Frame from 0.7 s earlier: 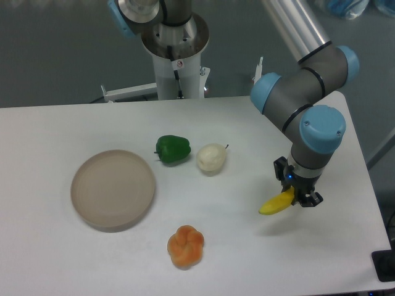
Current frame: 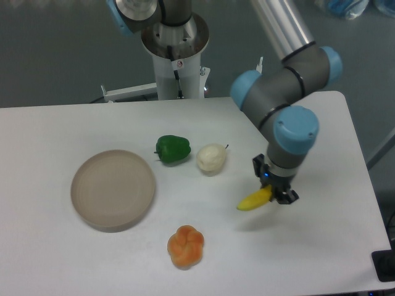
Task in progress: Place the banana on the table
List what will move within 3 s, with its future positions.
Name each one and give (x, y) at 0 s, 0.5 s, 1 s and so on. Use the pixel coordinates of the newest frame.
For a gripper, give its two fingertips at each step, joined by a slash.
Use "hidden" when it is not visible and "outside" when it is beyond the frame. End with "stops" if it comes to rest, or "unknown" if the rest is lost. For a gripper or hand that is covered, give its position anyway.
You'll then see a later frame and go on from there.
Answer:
yellow banana: (272, 186) (235, 184) (230, 193) (232, 201) (234, 207) stops
gripper: (271, 197)/(271, 197) (232, 191)/(232, 190) (229, 204)/(227, 201) (238, 216)/(225, 200) (258, 222)/(234, 196) (302, 211)/(276, 185) (327, 208)/(301, 183)

